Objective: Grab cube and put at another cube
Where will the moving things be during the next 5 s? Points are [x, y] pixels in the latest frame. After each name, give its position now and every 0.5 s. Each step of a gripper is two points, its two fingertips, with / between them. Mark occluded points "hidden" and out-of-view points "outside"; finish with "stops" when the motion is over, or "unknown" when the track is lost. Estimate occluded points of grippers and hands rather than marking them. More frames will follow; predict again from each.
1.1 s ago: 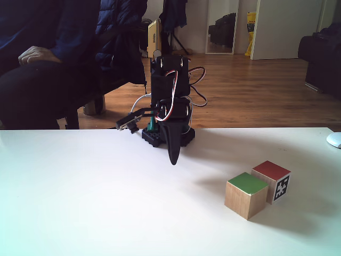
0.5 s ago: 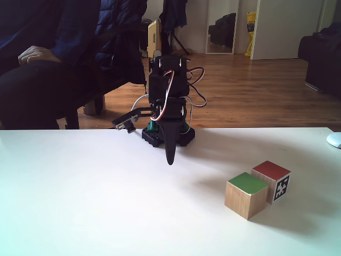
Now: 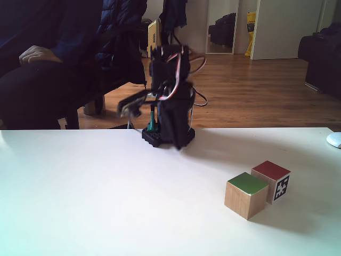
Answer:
green-topped wooden cube: [246, 195] [246, 195] [246, 195] [246, 195] [251, 183] [258, 164] [265, 144] [270, 141] [272, 146] [270, 152] [270, 154]
black robot gripper: [179, 150]/[176, 145] [221, 153]/[202, 148] [255, 161]/[223, 154] [260, 190]/[227, 174] [266, 189]/[233, 172] [274, 169]/[241, 156] [282, 150]/[249, 139] [286, 147]/[254, 136] [287, 153]/[256, 140] [285, 160]/[255, 145] [285, 162]/[256, 147]

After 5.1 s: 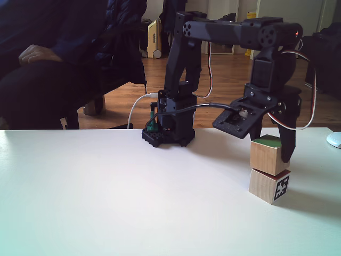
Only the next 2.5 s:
black robot gripper: [286, 163]/[256, 147] [290, 164]/[258, 148] [280, 125]/[251, 121] [233, 79]/[220, 92] [170, 143]/[170, 139] [171, 166]/[171, 162]

